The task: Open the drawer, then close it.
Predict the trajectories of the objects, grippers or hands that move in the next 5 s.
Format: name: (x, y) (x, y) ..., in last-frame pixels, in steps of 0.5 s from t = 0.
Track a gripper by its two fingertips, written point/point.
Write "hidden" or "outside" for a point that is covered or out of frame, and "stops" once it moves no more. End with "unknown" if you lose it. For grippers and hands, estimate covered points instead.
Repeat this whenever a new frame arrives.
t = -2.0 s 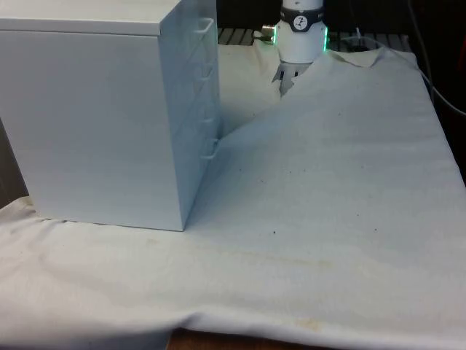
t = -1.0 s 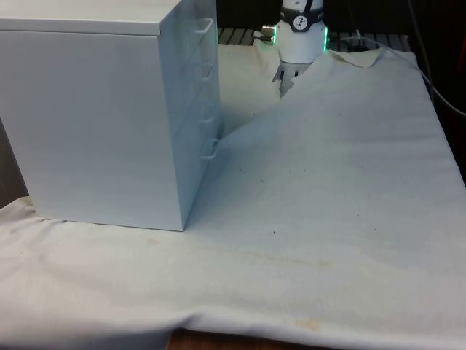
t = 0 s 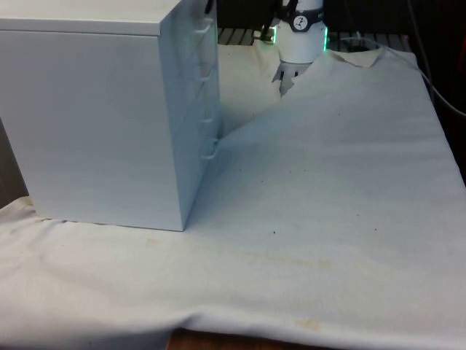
white top drawer: (135, 32) (135, 32) (137, 32) (139, 32) (156, 33) (175, 34) (194, 36) (213, 37) (221, 42) (226, 49) (231, 55)
black robot gripper: (207, 12)/(261, 39) (196, 21)/(249, 49) (202, 25)/(233, 46) (208, 30)/(218, 42) (227, 31)/(233, 42) (245, 31)/(251, 42) (262, 31)/(268, 42) (280, 32)/(286, 42) (292, 26)/(306, 45) (301, 19)/(326, 49) (310, 11)/(346, 54)

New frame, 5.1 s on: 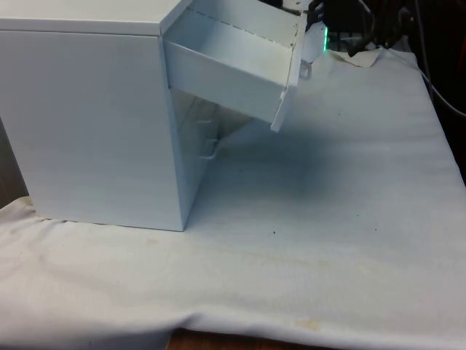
white top drawer: (232, 56) (231, 58) (231, 58) (231, 58) (231, 58) (231, 58) (228, 55) (226, 52) (211, 44) (196, 38) (176, 35)
black robot gripper: (312, 9)/(349, 55) (334, 13)/(372, 60) (342, 25)/(368, 58) (348, 38)/(358, 53) (339, 48)/(341, 53) (316, 60)/(319, 65) (305, 54)/(307, 59) (293, 47)/(296, 52) (277, 32)/(280, 37) (258, 22)/(261, 27) (236, 16)/(239, 21)

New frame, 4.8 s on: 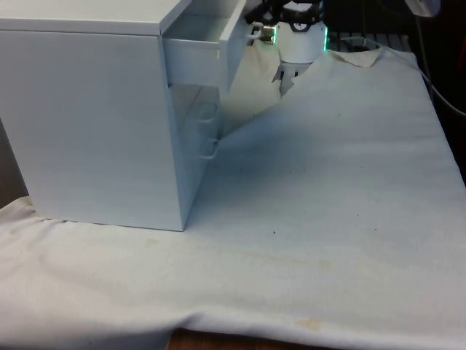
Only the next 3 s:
white top drawer: (184, 36) (165, 34) (143, 33) (135, 32) stops
black robot gripper: (245, 17)/(248, 22) (224, 15)/(226, 20) (203, 9)/(206, 15) (193, 9)/(196, 14) (218, 11)/(221, 16) (234, 14)/(237, 19) (245, 19)/(248, 24)

